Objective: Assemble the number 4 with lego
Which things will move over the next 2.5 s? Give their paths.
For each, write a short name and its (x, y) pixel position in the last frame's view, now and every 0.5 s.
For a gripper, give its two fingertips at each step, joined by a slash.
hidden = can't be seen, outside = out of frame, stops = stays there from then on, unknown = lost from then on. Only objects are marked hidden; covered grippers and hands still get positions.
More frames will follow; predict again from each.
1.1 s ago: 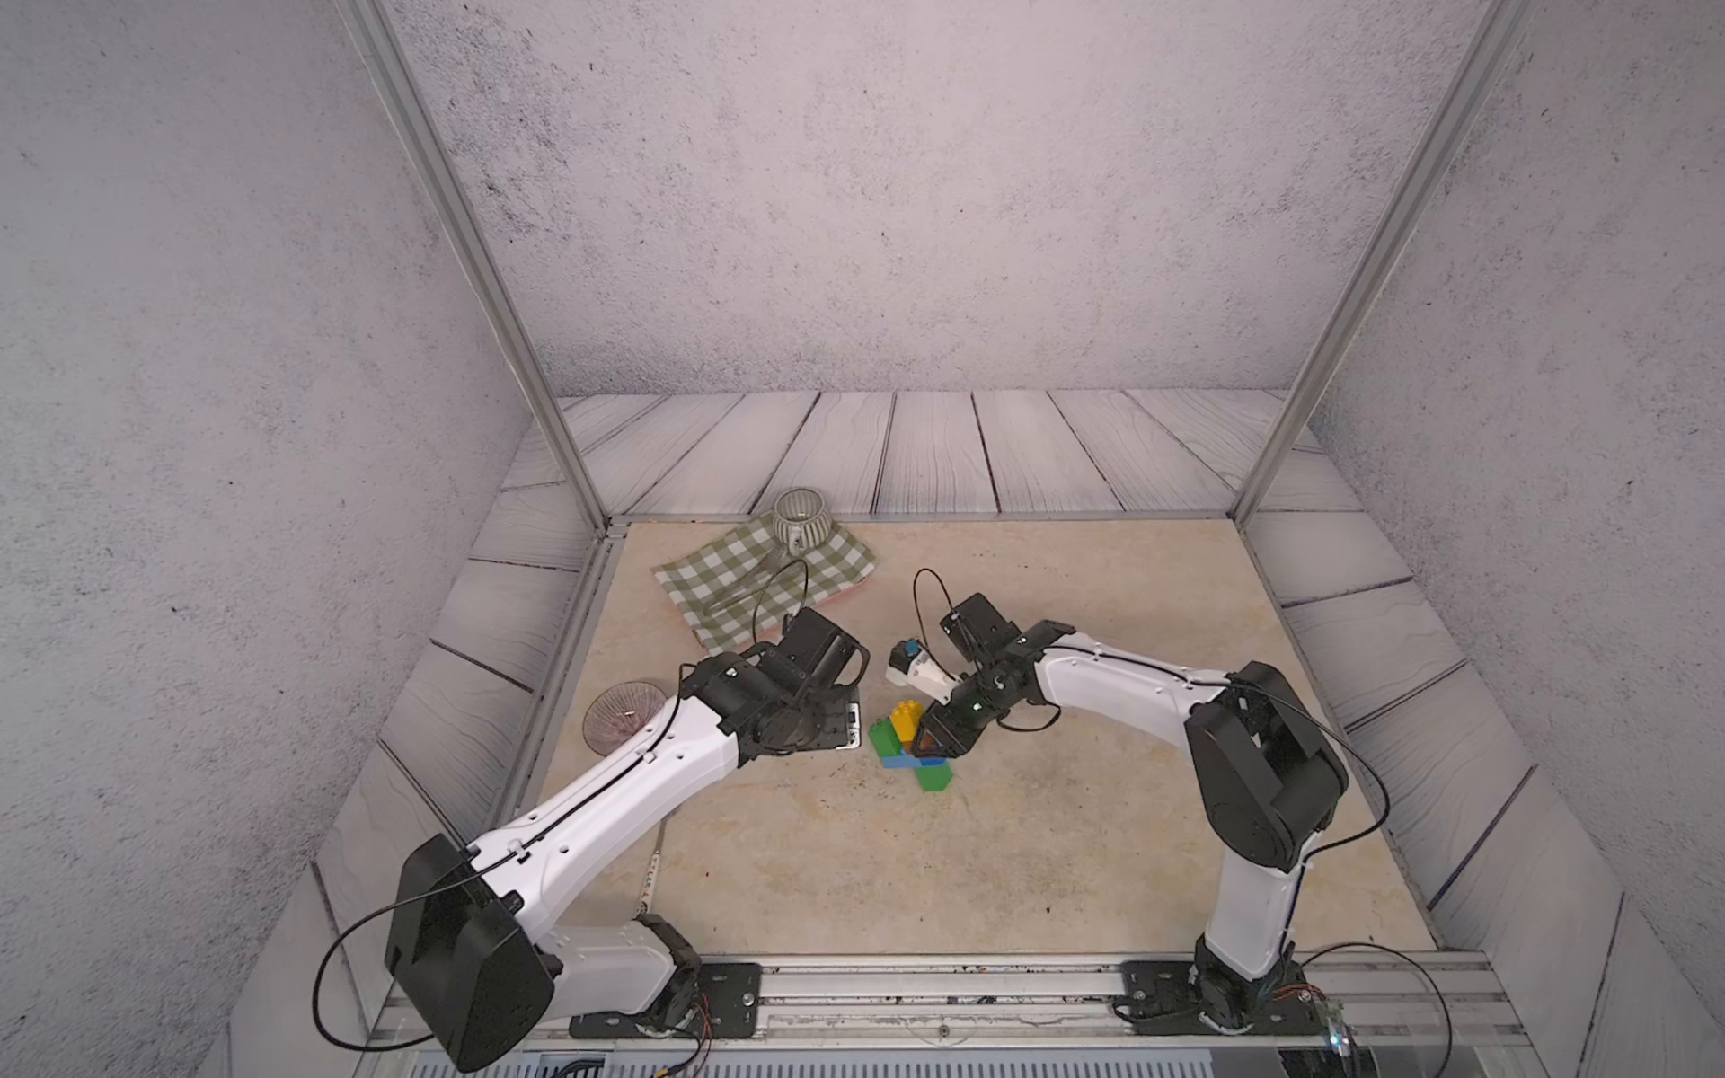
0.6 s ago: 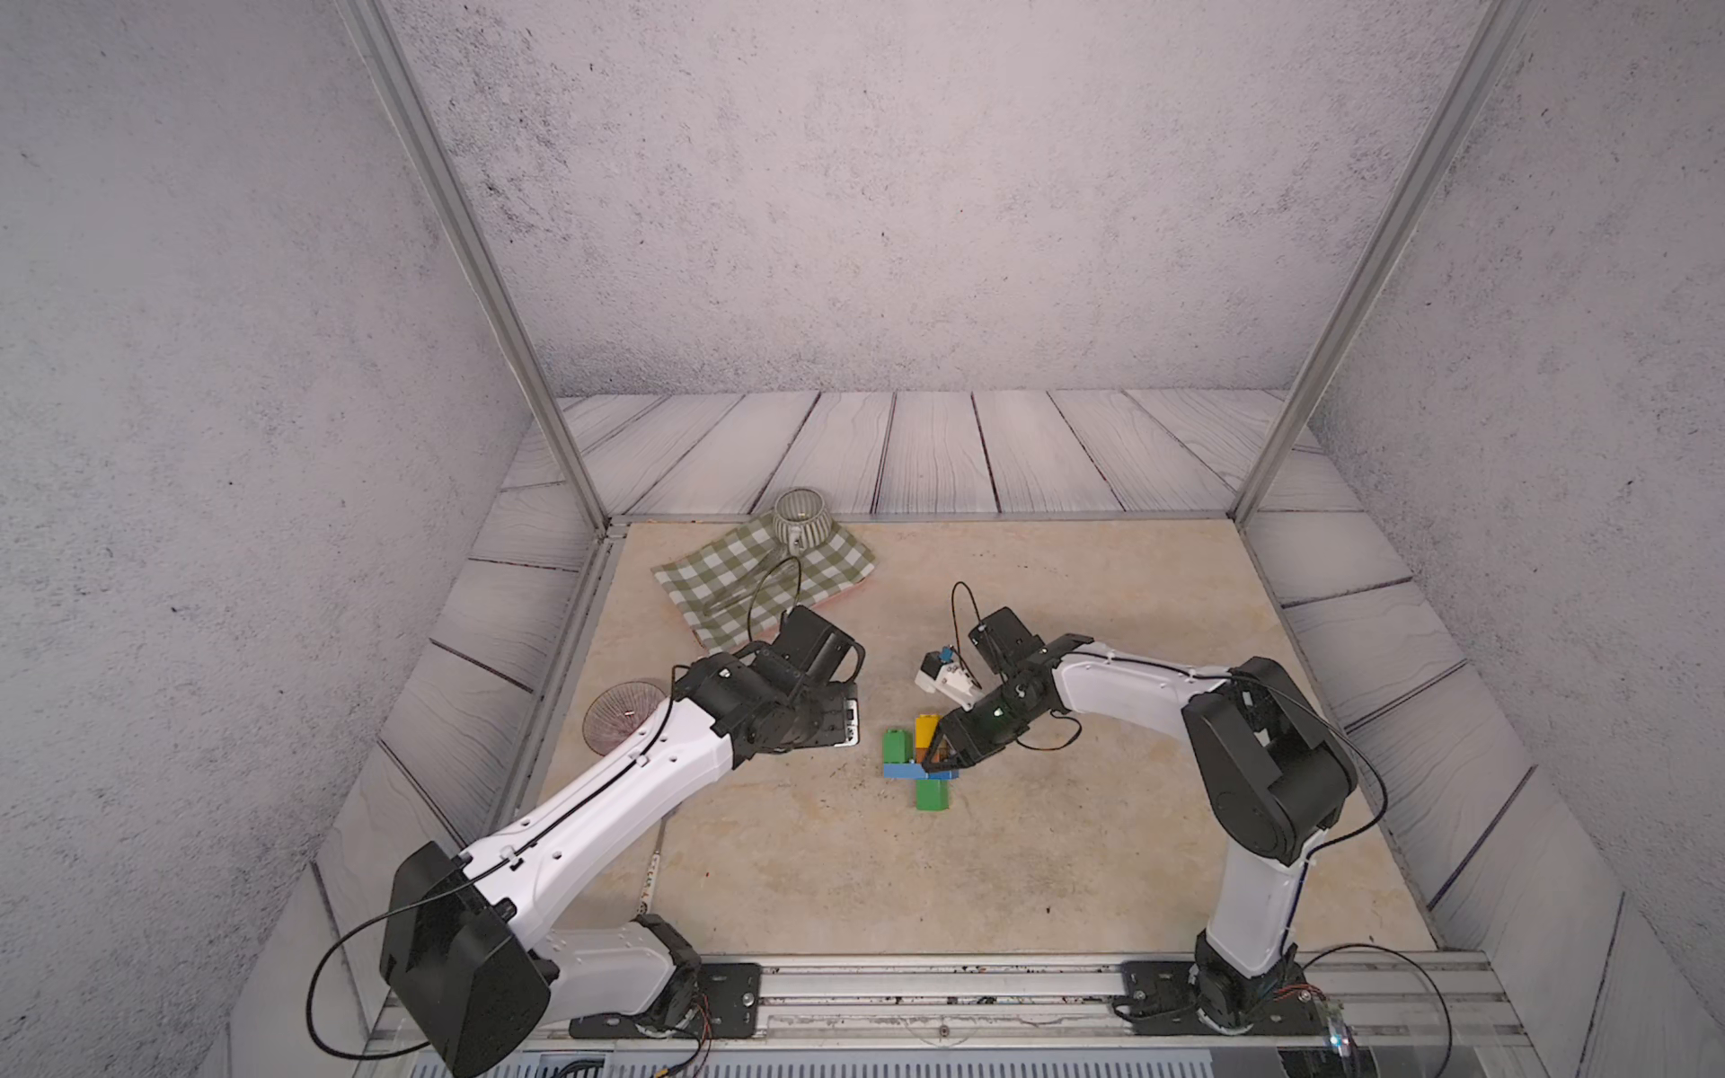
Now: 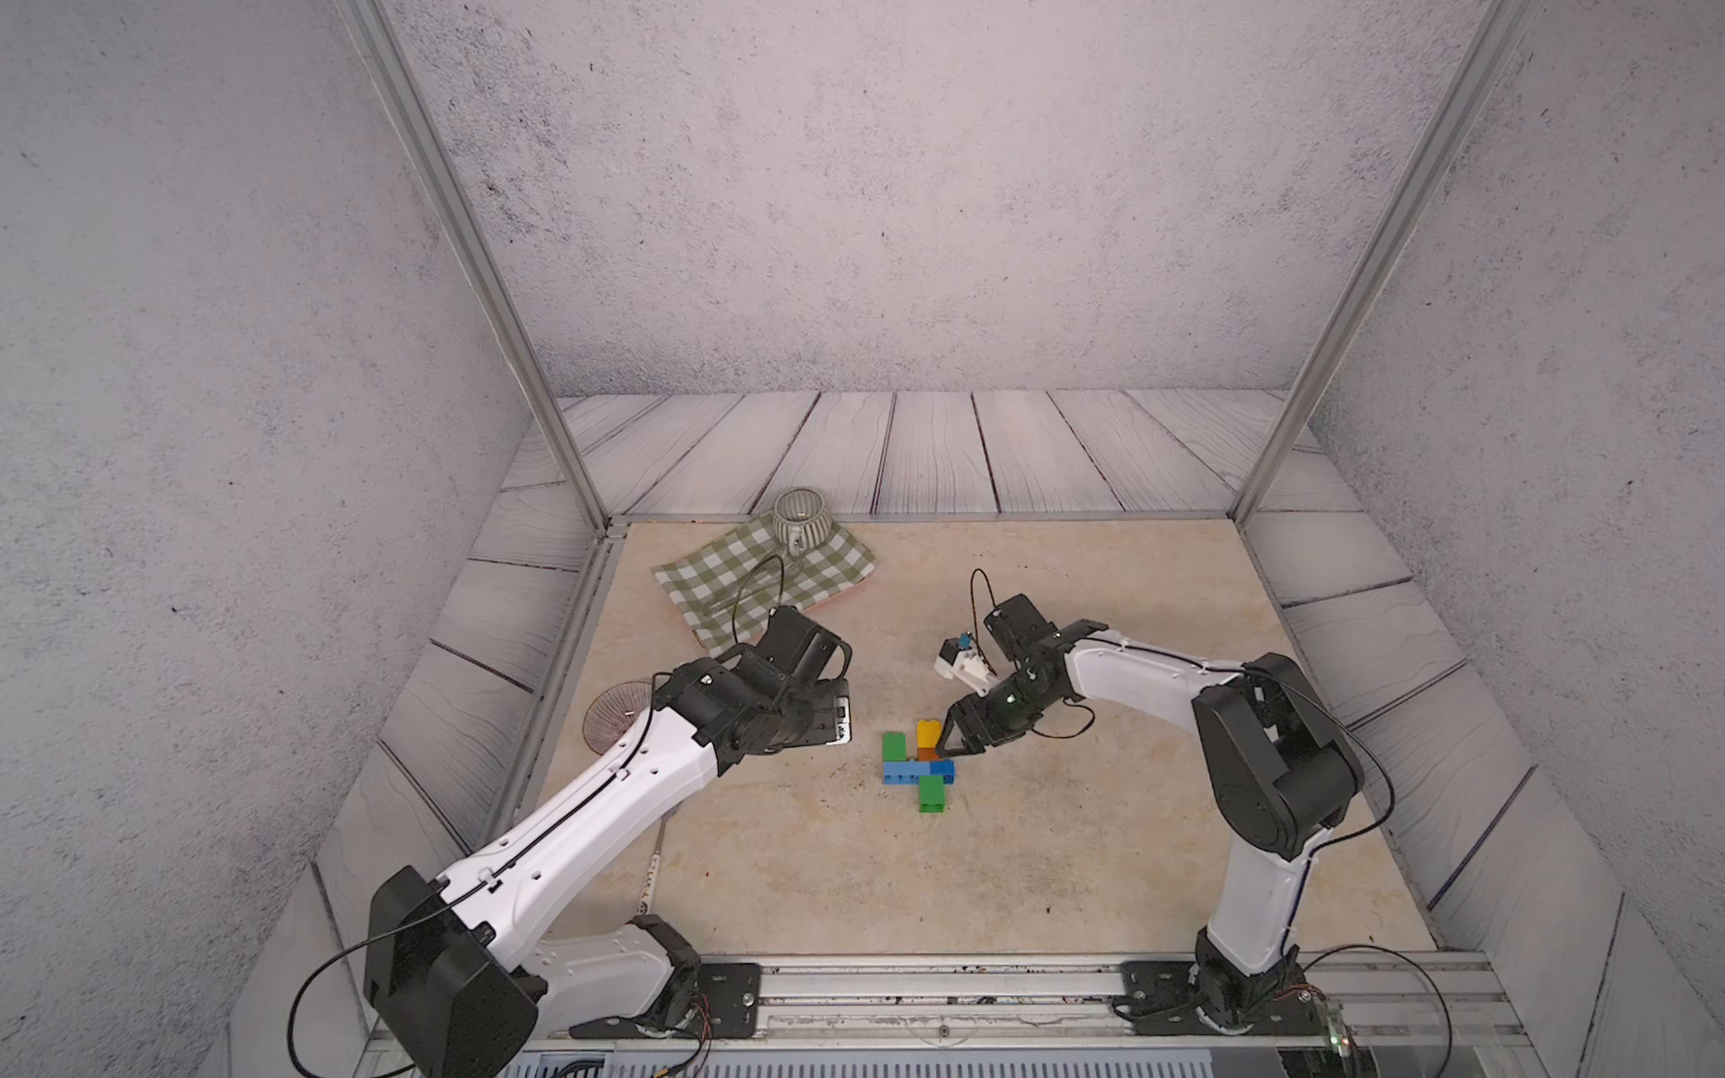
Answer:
robot's left gripper: (789, 723)/(848, 718) (781, 717)/(842, 712) (718, 695)/(795, 694) (664, 680)/(736, 679) (658, 664)/(726, 660) (658, 657)/(725, 652)
robot's right gripper: (921, 762)/(934, 754) (936, 756)/(960, 747) (965, 702)/(1014, 681) (1078, 659)/(1145, 648) (1113, 656)/(1181, 654) (1125, 655)/(1192, 658)

